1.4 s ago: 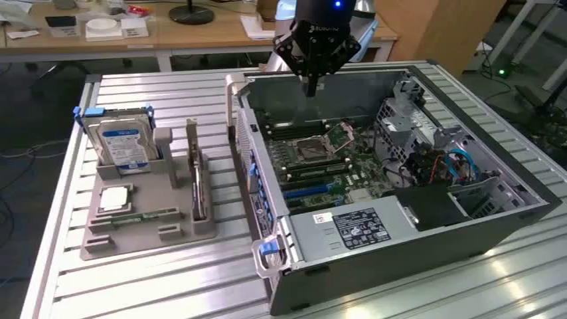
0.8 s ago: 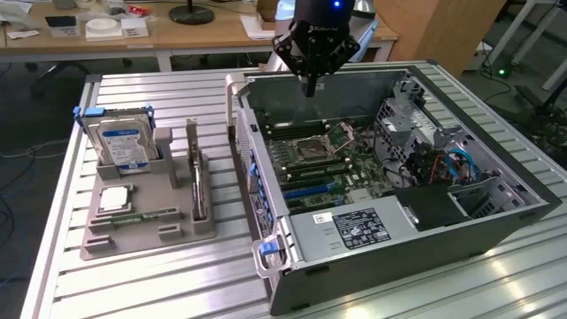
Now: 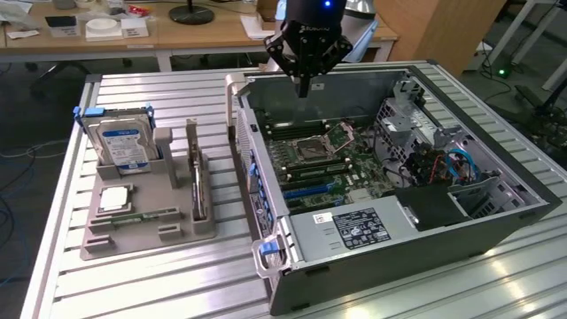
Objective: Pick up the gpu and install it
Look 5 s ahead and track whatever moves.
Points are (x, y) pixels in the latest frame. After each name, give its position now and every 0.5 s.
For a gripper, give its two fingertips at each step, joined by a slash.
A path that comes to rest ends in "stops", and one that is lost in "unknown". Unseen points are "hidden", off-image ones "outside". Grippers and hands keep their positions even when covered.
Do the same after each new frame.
gripper: (301, 95)/(301, 95) (294, 95)/(293, 95) (287, 96)/(287, 96) (282, 96)/(281, 96) (276, 97)/(276, 97) (271, 97)/(270, 97) (265, 98)/(265, 98) (260, 98)/(260, 98) (256, 99)/(256, 99) (251, 99)/(251, 99) (246, 99)/(246, 99)

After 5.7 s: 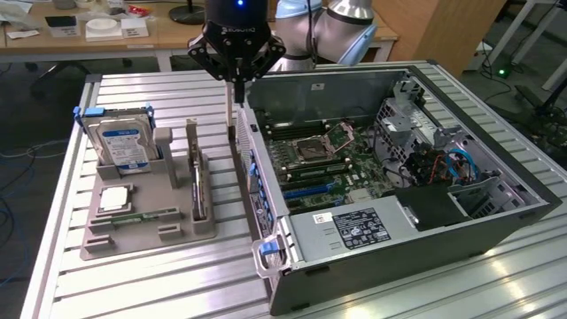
gripper: (239, 100)/(239, 100) (234, 101)/(233, 101) (228, 101)/(228, 101) (223, 102)/(222, 102) (217, 102)/(217, 102) (212, 103)/(211, 103) (207, 103)/(206, 103) (201, 104)/(201, 104) (195, 104)/(195, 104) (189, 105)/(189, 105) (183, 105)/(183, 105)

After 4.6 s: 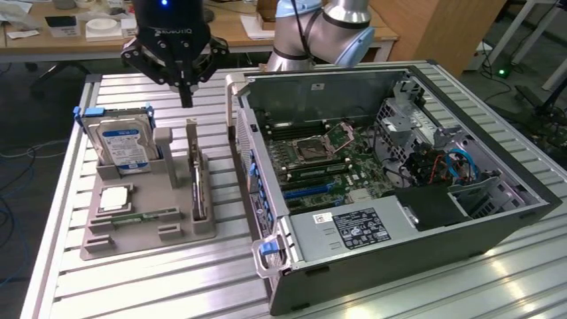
gripper: (188, 105)/(188, 105) (182, 105)/(181, 105) (180, 106)/(179, 106) (180, 106)/(179, 106) (180, 106)/(179, 106) (184, 106)/(175, 106) (191, 105)/(168, 106) (196, 104)/(161, 106) (196, 108)/(160, 110) (196, 111)/(161, 113) (197, 116)/(162, 119)

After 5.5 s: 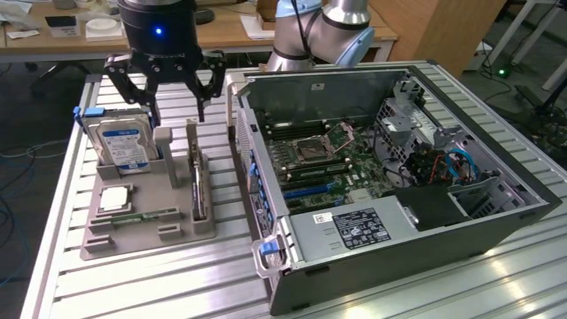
gripper: (198, 120)/(162, 123) (200, 124)/(161, 127) (201, 130)/(162, 134) (201, 134)/(163, 138) (202, 138)/(164, 143) (202, 143)/(165, 147) (203, 147)/(166, 151) (203, 151)/(167, 155) (204, 155)/(168, 159) (204, 158)/(169, 163) (205, 162)/(170, 166)

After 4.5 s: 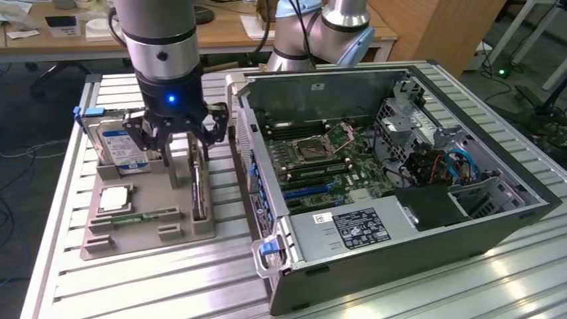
gripper: (204, 158)/(169, 163) (205, 162)/(170, 166) (206, 163)/(171, 167) (206, 163)/(171, 167) (208, 165)/(174, 169) (209, 169)/(175, 172) (209, 172)/(176, 174) (210, 176)/(176, 177) (210, 179)/(177, 180) (211, 181)/(178, 182) (211, 184)/(179, 185)

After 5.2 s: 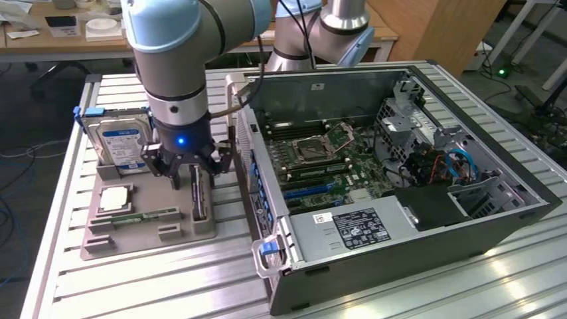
gripper: (211, 185)/(179, 186) (212, 188)/(180, 189) (212, 188)/(181, 190) (212, 188)/(181, 190) (210, 189)/(183, 190) (210, 188)/(184, 189) (206, 189)/(188, 190) (204, 189)/(190, 190) stops

